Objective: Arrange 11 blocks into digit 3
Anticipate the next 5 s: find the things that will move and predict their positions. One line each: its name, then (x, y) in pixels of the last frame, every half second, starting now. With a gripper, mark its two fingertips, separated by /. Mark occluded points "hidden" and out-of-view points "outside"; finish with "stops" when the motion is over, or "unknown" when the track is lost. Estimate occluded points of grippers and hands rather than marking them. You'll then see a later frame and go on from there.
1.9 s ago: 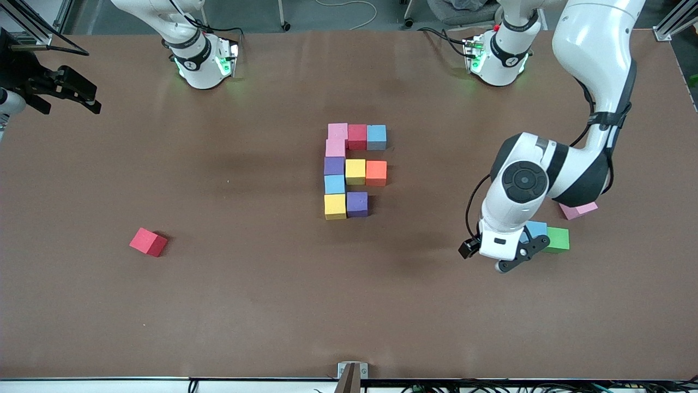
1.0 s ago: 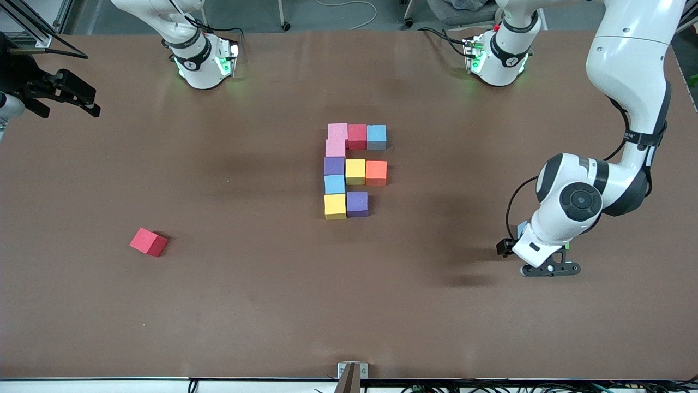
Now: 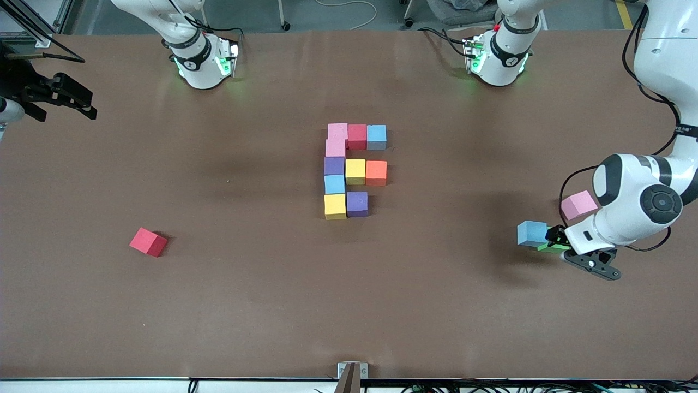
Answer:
green cube: (554, 240) (554, 240) (554, 240) (554, 240) (556, 246) (559, 259) (513, 255) (449, 236) (408, 217) (395, 212) (385, 213)
robot's left gripper: (552, 245)/(584, 259) (557, 235)/(583, 257) (558, 227)/(574, 256) (552, 225)/(558, 254) (549, 231)/(553, 258) (554, 252)/(558, 271) (514, 247)/(515, 268) (430, 223)/(429, 242) (398, 206)/(400, 223) (387, 205)/(389, 222) (377, 204)/(377, 220)

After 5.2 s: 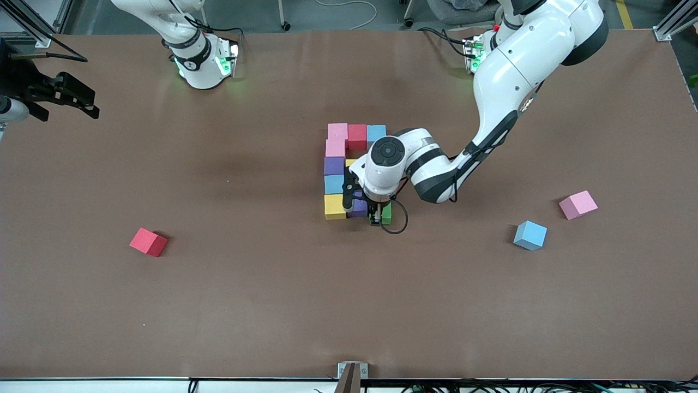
robot's left gripper: (374, 204)/(373, 220) (373, 204)/(373, 220) (372, 202)/(372, 217) (372, 200)/(371, 216) (372, 200)/(371, 216) (372, 199)/(370, 215) (370, 198)/(369, 214) (370, 194)/(367, 220) (369, 191)/(366, 218) (383, 188)/(385, 219) (414, 213)/(431, 245)

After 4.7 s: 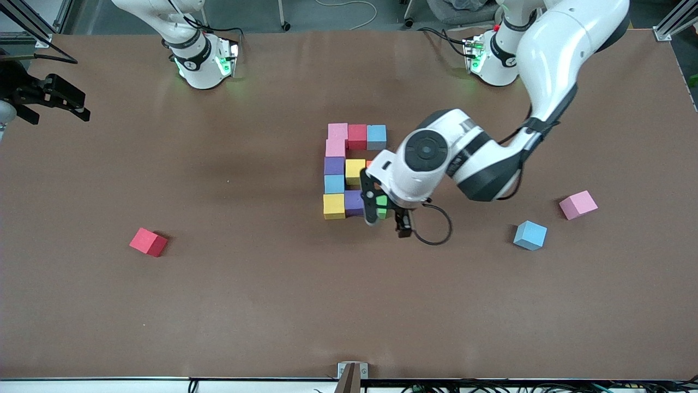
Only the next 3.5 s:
robot's left gripper: (393, 196)/(399, 229) (421, 217)/(446, 245) (465, 199)/(508, 210) (513, 190)/(562, 187) (570, 156)/(622, 153) (582, 136)/(632, 135) (577, 134)/(628, 134) (573, 137)/(622, 137)

